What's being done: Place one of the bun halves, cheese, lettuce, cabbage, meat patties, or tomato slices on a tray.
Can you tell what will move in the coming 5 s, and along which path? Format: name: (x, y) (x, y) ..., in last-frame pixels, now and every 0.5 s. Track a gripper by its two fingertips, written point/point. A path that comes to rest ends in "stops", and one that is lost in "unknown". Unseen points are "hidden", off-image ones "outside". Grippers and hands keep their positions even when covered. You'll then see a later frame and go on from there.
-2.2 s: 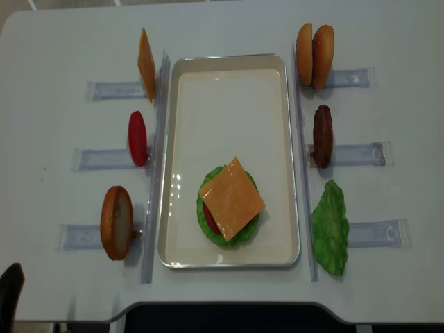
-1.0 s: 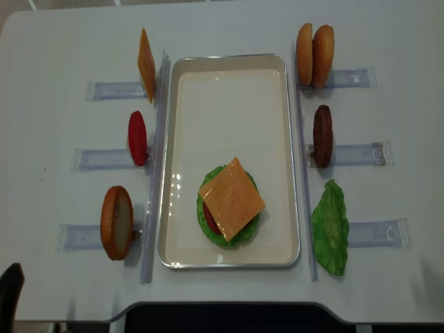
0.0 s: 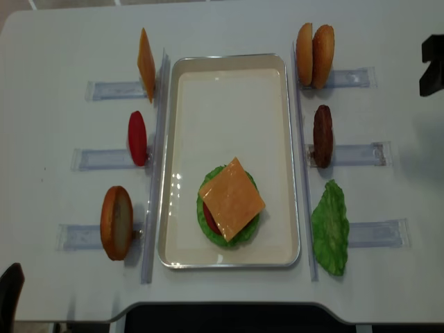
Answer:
right gripper: (423, 54)/(421, 89) (409, 3)/(419, 29) (392, 9)/(423, 16) (371, 4)/(400, 11) (323, 18)/(353, 26) (290, 28)/(321, 34) (285, 29)/(315, 35) (288, 33)/(317, 37) (293, 33)/(323, 36) (292, 42)/(321, 45) (289, 48)/(318, 51)

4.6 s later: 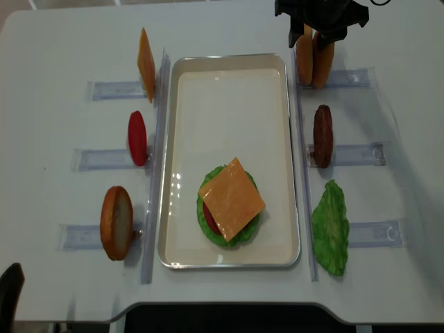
sesame top bun half: (305, 54) (305, 54) (305, 54) (305, 54) (304, 53) (304, 53) (305, 50) (306, 44) (288, 46) (262, 51) (245, 110)
right gripper: (291, 46)/(320, 49) (289, 49)/(318, 52) (287, 52)/(315, 55) (289, 54)/(314, 56) (297, 55)/(313, 56) (297, 55)/(313, 56) (298, 51)/(314, 52) (298, 44)/(315, 44) (282, 43)/(300, 45) (258, 45)/(276, 51) (243, 107)/(260, 110)

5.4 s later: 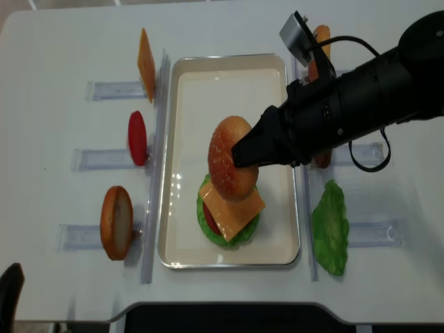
sesame top bun half: (233, 159) (223, 171) (223, 179) (224, 186) (223, 184) (221, 187) (220, 190) (221, 189) (222, 191) stops
right gripper: (234, 157)/(248, 157) (225, 168)/(241, 169) (225, 176)/(241, 176) (226, 183)/(241, 183) (225, 180)/(240, 180) (224, 182)/(239, 183) (223, 185)/(238, 185) (224, 185)/(239, 185) (225, 187)/(240, 186) (225, 187)/(241, 186) (229, 182)/(246, 183)

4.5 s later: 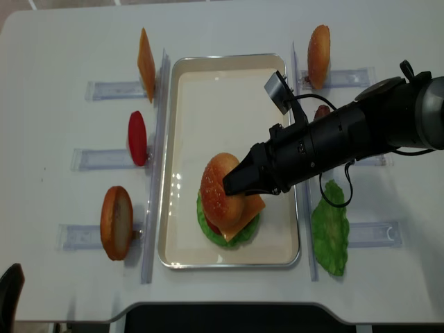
right gripper: (225, 187)/(241, 186) (229, 182)/(246, 183) (233, 177)/(251, 180) (241, 164)/(259, 165) (268, 120)/(282, 123) (342, 83)/(351, 85) outside outside outside outside outside

